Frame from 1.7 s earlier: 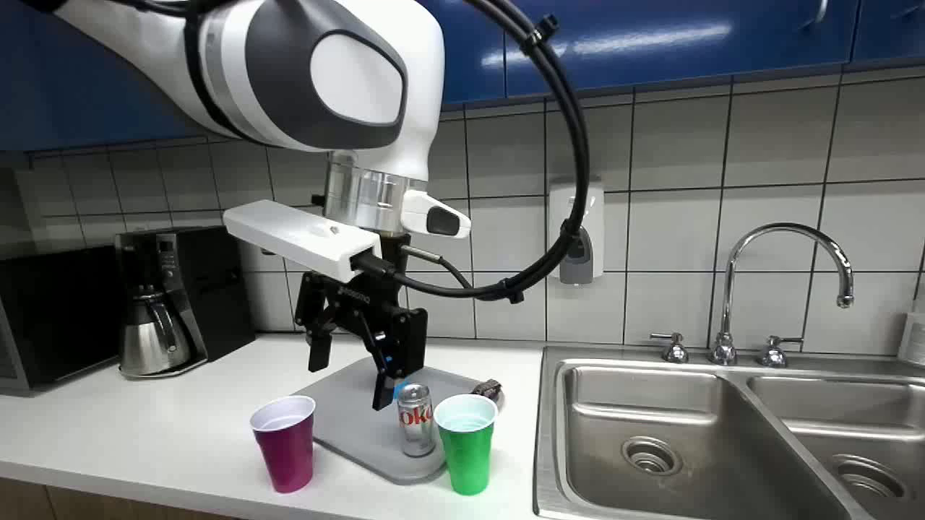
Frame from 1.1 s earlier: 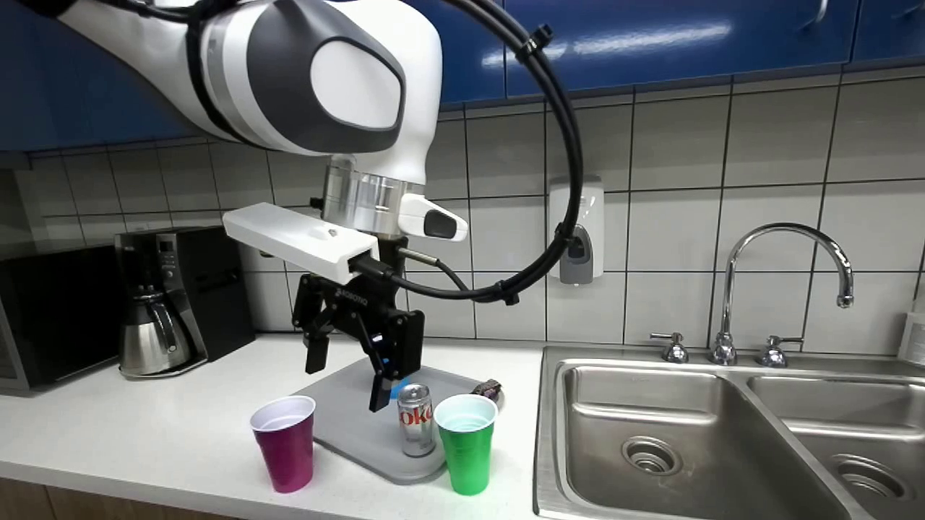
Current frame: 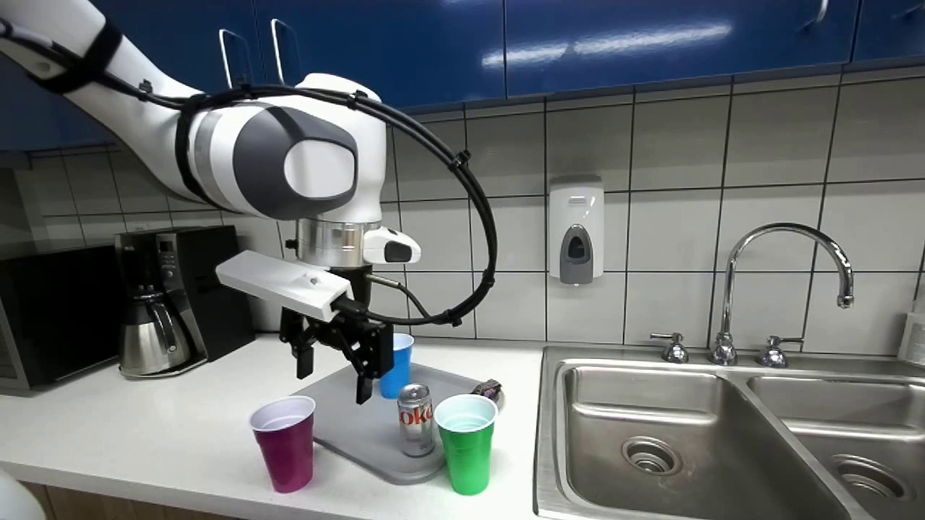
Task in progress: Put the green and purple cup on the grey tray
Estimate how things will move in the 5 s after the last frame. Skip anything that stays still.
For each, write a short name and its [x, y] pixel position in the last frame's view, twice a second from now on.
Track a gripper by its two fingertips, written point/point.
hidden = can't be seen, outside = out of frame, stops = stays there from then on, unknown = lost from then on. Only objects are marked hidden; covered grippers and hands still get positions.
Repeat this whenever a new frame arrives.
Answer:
purple plastic cup: [285, 442] [285, 442] [285, 442] [285, 442] [285, 442] [285, 442] [282, 443] [279, 433] [275, 409] [271, 386] [278, 378]
gripper: [364, 398]/[307, 378] [353, 402]/[299, 383] [345, 408]/[293, 392] [339, 420]/[287, 407] [332, 429]/[281, 416] [318, 434]/[288, 426] [304, 432]/[301, 431] [301, 430]/[299, 429] [290, 411]/[287, 410] [291, 380]/[289, 379] [296, 366]/[293, 365]

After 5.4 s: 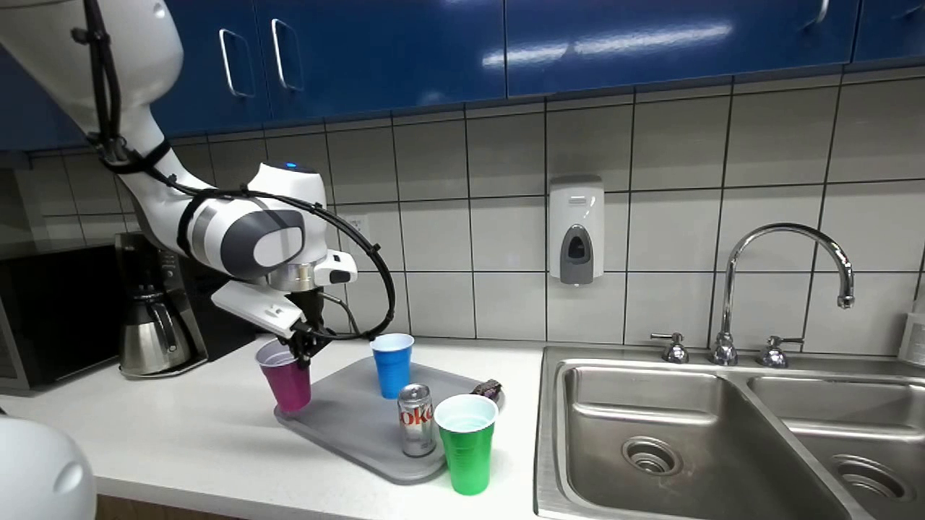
purple plastic cup: [286, 374] [298, 382] [304, 384] stops
gripper: [304, 366]/[302, 365] [317, 374]/[315, 373] [322, 378]/[320, 377] [327, 381]/[317, 377] [341, 381]/[310, 369] [348, 366]/[313, 351] [352, 354]/[315, 337] [371, 347]/[327, 331] [392, 343]/[343, 330] [419, 356]/[367, 341] [434, 370]/[380, 353]

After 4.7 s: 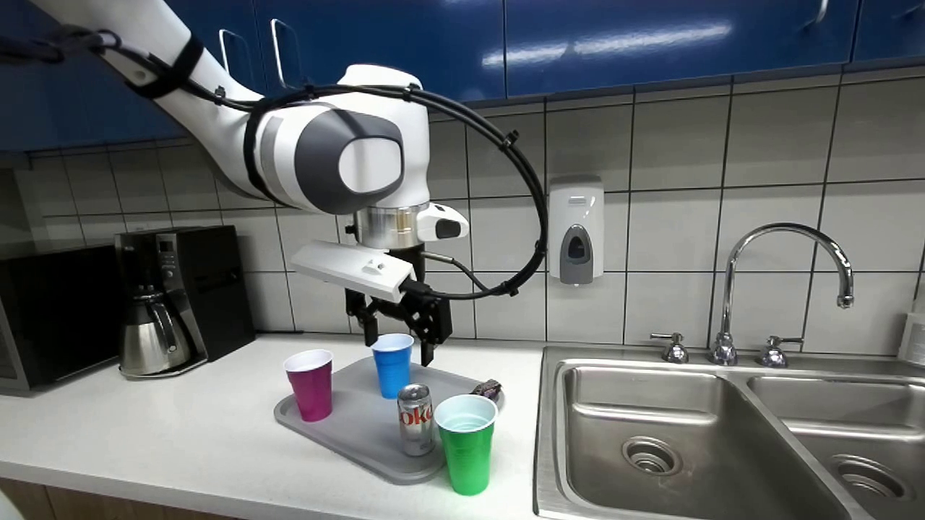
gripper: [427, 361]/[374, 346] [440, 379]/[387, 362] [456, 387]/[404, 372] [468, 392]/[414, 382] [467, 392]/[411, 386] [466, 400]/[407, 396] [468, 410]/[408, 410] [468, 421]/[408, 422] [470, 426]/[411, 429] [461, 435]/[418, 437] [442, 442]/[433, 443]

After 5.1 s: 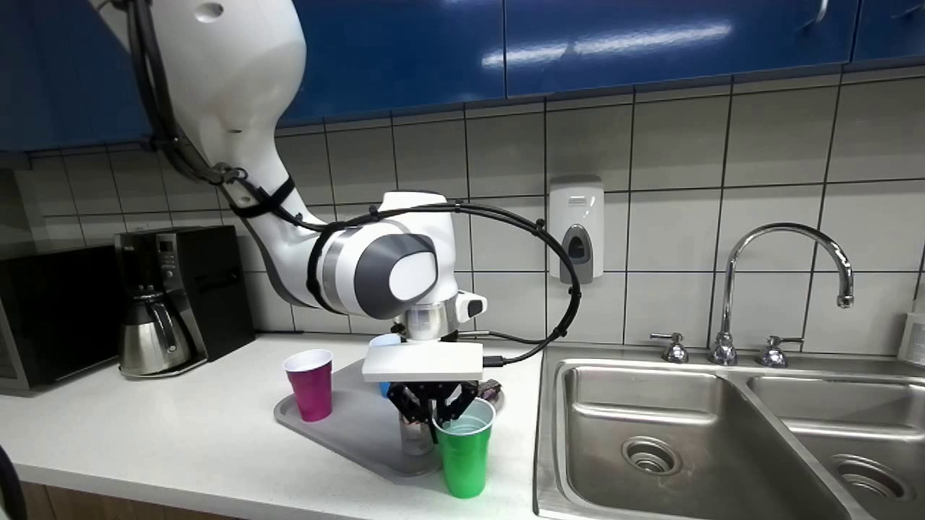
green plastic cup: [464, 445] [467, 438] [470, 429] [468, 408] [461, 383] [443, 364] [412, 356] [380, 348] [367, 354] [362, 368] [360, 380]
gripper: [440, 441]/[436, 441] [445, 432]/[442, 432] [447, 420]/[444, 420] [447, 400]/[444, 400] [440, 376]/[437, 376] [420, 352]/[418, 352] [388, 339]/[385, 340] [356, 337]/[353, 338] [338, 348]/[335, 348] [335, 366]/[332, 366] [341, 372]/[338, 372]

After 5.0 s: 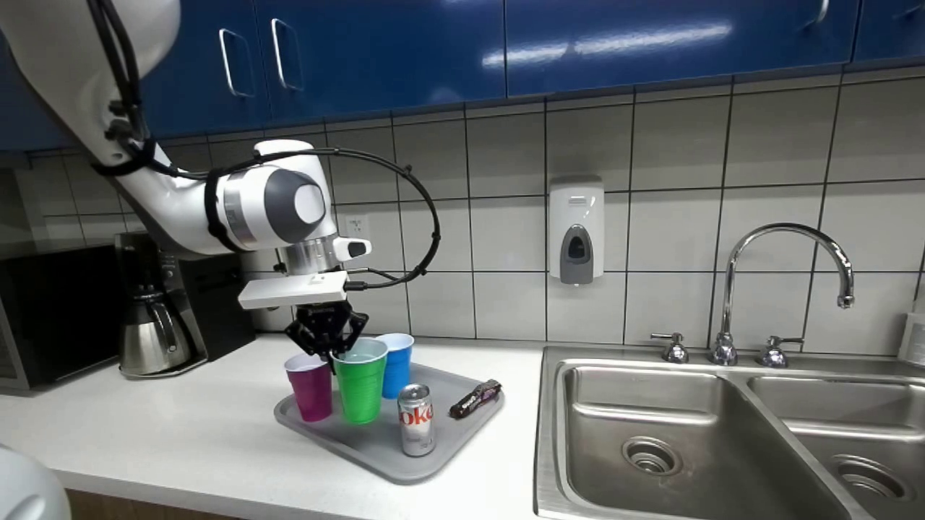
green plastic cup: [360, 380] [366, 382] [369, 385] [369, 389] [370, 391] [370, 396] stops
gripper: [341, 372]/[338, 372] [349, 375]/[347, 375] [351, 380]/[349, 380] [352, 383]/[349, 384] [353, 386]/[351, 386] [353, 390]/[350, 390] [352, 390]/[350, 390] [352, 391]/[349, 391] [353, 391]/[350, 392] [367, 387]/[337, 394] [375, 379]/[326, 388]

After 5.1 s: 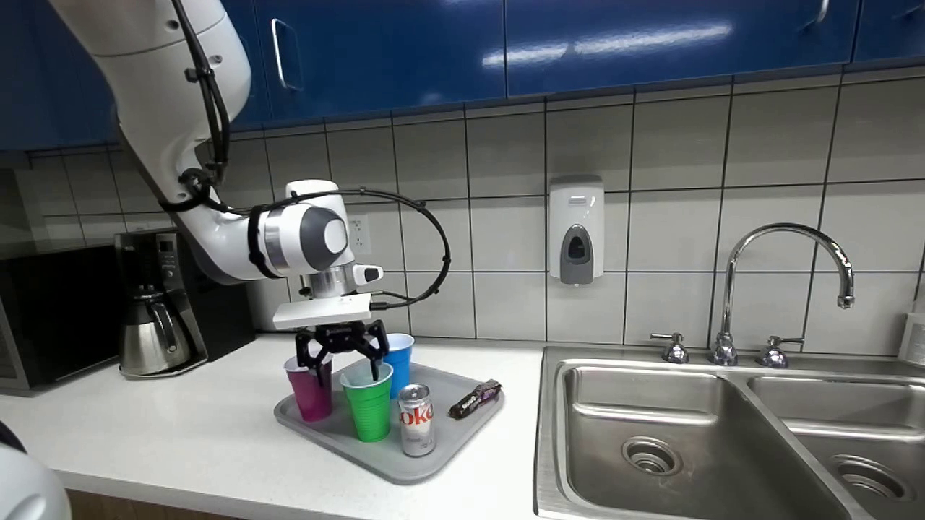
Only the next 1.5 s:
gripper: [375, 377]/[326, 386] [371, 364]/[321, 370] [367, 350]/[314, 354] [363, 350]/[306, 352]

